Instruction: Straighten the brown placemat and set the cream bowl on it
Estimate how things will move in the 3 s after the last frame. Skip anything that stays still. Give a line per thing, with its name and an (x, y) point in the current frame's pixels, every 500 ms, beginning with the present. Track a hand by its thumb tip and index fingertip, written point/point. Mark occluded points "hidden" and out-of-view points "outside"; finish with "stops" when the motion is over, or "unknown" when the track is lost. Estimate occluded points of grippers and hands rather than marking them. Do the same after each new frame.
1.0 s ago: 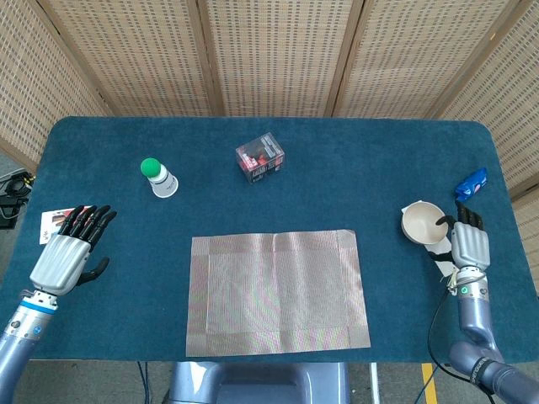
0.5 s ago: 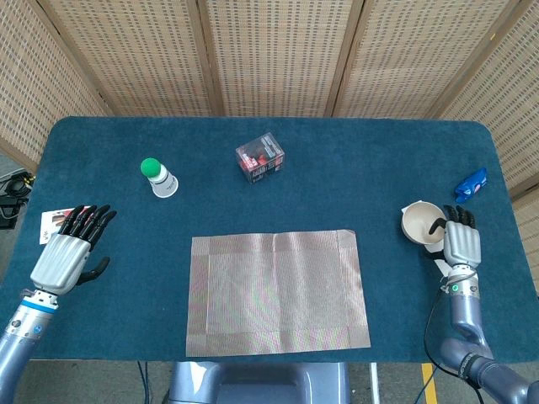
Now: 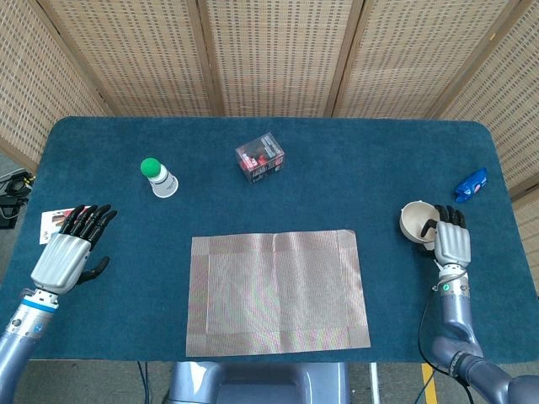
cream bowl: (422, 222) (418, 221) (389, 229) (343, 256) (321, 280) (313, 287) (314, 290)
left robot hand: (109, 258)/(117, 211) (109, 257)/(116, 211) (106, 256)/(114, 210) (100, 254)/(108, 207) (90, 251)/(98, 205) (88, 251)/(94, 203) (85, 250)/(91, 202)
right robot hand: (418, 246)/(422, 236) (414, 245)/(420, 237) (388, 255)/(393, 248) (346, 282)/(352, 276) (326, 306)/(331, 299) (324, 311)/(327, 300) (349, 308)/(346, 279)

